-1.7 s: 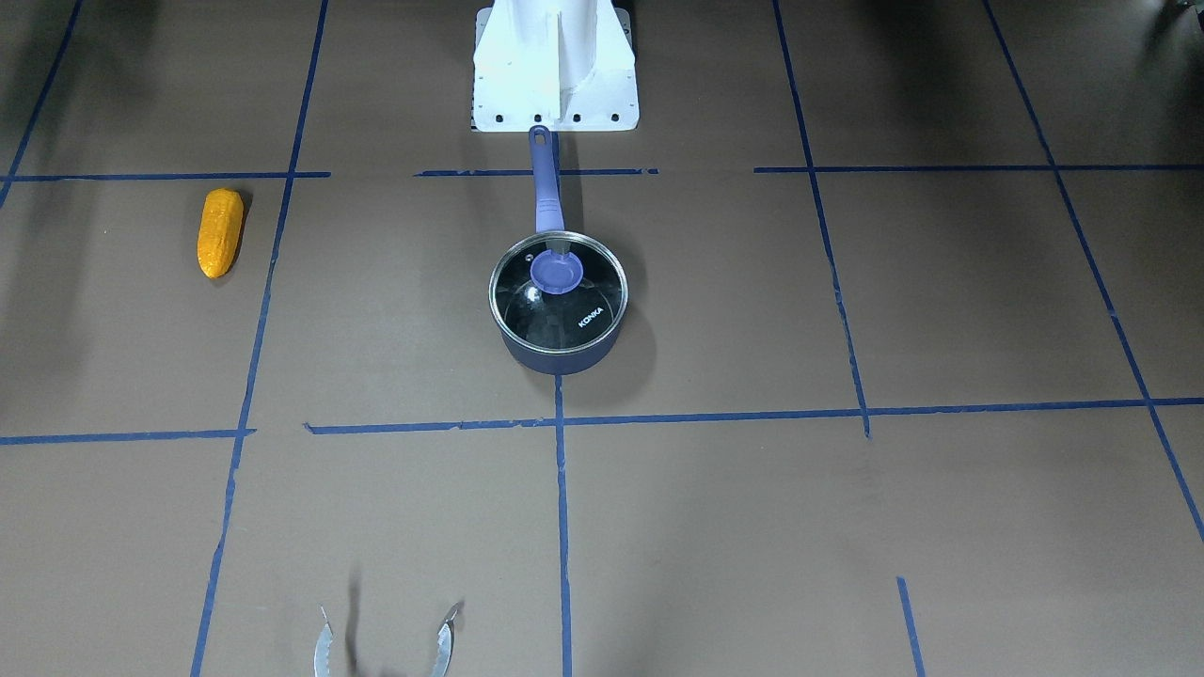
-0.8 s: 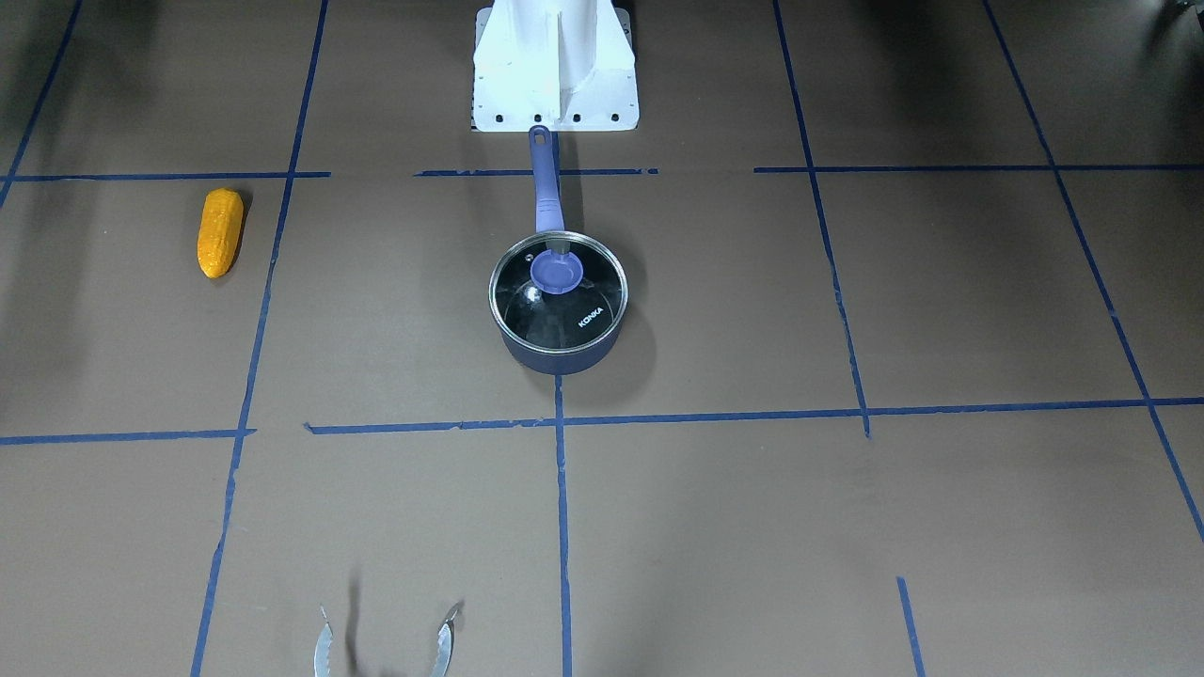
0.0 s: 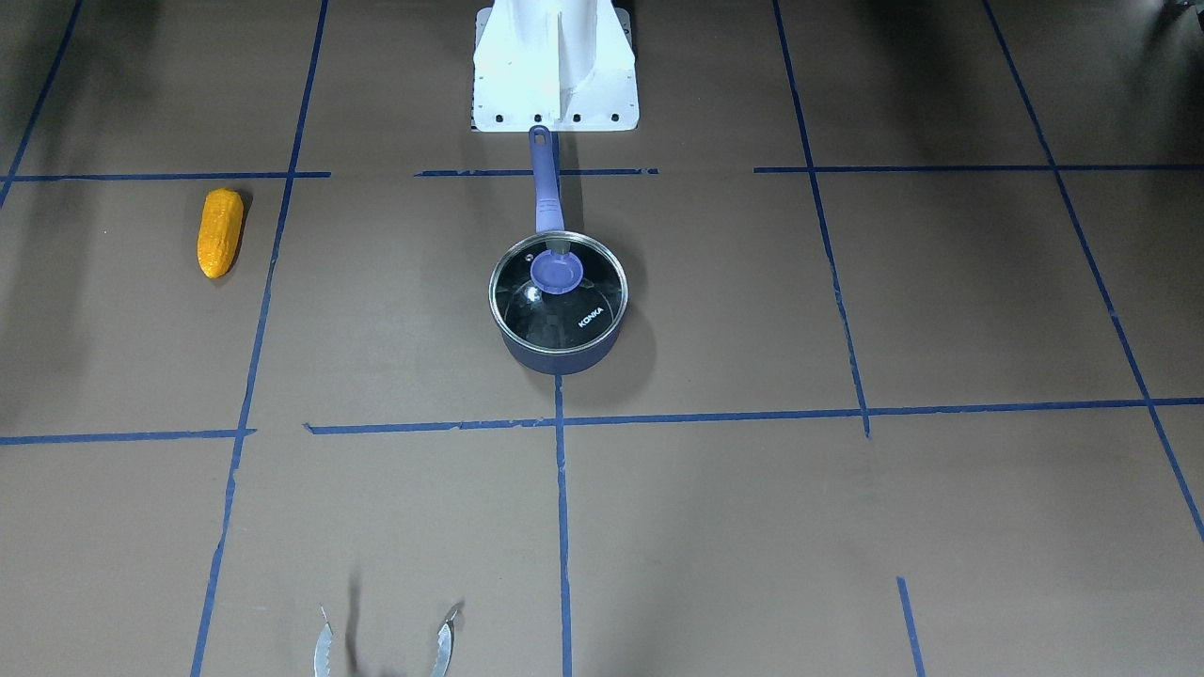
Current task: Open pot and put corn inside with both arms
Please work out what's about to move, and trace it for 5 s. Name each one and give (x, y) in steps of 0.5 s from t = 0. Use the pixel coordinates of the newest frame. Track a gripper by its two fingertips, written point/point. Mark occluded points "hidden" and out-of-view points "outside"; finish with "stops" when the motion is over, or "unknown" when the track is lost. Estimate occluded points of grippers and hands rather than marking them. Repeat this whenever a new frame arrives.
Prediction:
glass lid with blue knob: (559, 292) (559, 292) (559, 292) (559, 292) (559, 292) (559, 292) (559, 292) (556, 288) (552, 281) (548, 274) (593, 265)
robot's left gripper: outside (1092, 173)/(1021, 167) (847, 170)/(775, 168) (720, 191)/(647, 194) (646, 235)/(570, 242) (591, 259)/(515, 268) (588, 282)/(515, 289) (592, 292)/(520, 298) (596, 287)/(534, 292) (582, 278)/(531, 282) (582, 245)/(526, 247)

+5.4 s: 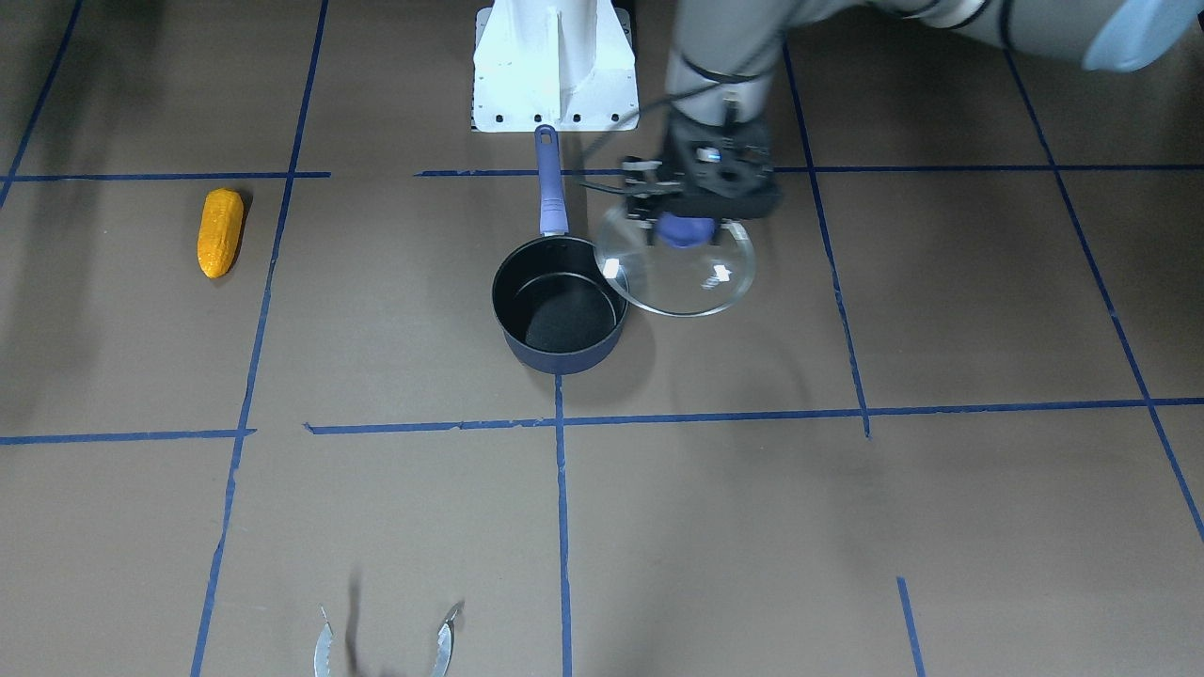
glass lid with blue knob: (675, 256) (715, 264) (755, 273) (761, 282) (758, 292) stops
yellow corn cob: (220, 231) (220, 231) (220, 231) (220, 231) (220, 231) (220, 231) (220, 231) (220, 231) (220, 231) (233, 228) (271, 220)
robot's left gripper: (706, 244)/(650, 244) (810, 253)/(758, 253) (796, 270)/(750, 272) (788, 286)/(743, 287) (783, 290)/(739, 290) (825, 271)/(758, 270) (918, 257)/(851, 261) (985, 249)/(916, 253) (1057, 241)/(984, 242) (1095, 228)/(1022, 229) (1110, 217)/(1037, 218)
robot's right gripper: outside outside outside outside outside (3, 249)/outside (150, 253)/(84, 257) (242, 241)/(179, 242) (255, 235)/(194, 236) (256, 240)/(205, 240) (254, 242)/(227, 242)

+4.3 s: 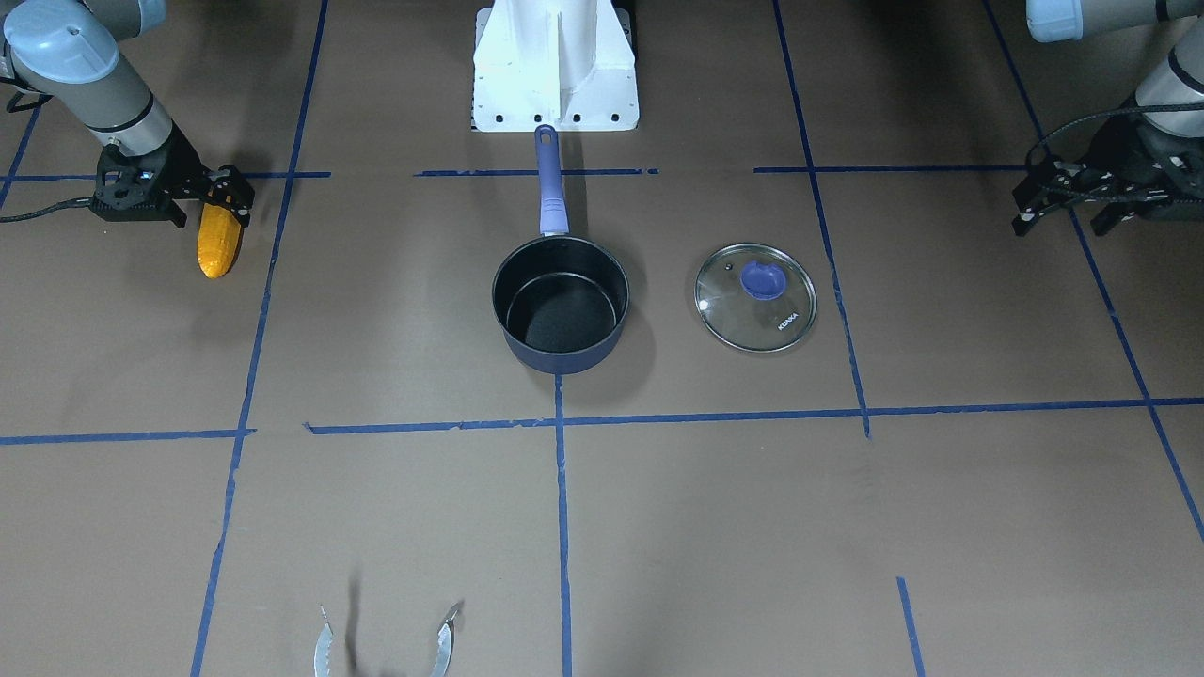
yellow corn cob: (220, 231) (258, 223) (295, 215) (372, 218) (491, 232) (546, 250) (546, 272) (556, 293) (561, 302) stops
robot's left gripper: (1090, 230)/(1017, 231) (1105, 221)/(1032, 222) (1120, 214)/(1046, 214) (1179, 197)/(1102, 193) (1190, 188)/(1114, 184) (1191, 184)/(1115, 179) (1193, 180)/(1116, 176) (1190, 174)/(1115, 169) (1190, 174)/(1115, 170) outside/(1142, 161) outside
robot's right gripper: (257, 238)/(199, 238) (253, 243)/(221, 244) (285, 223)/(259, 226) (439, 205)/(411, 209) (559, 218)/(528, 218) (589, 258)/(559, 258) (582, 281)/(552, 279) (588, 294)/(555, 292) (589, 284)/(519, 281) (380, 293)/(305, 295) (76, 274)/outside

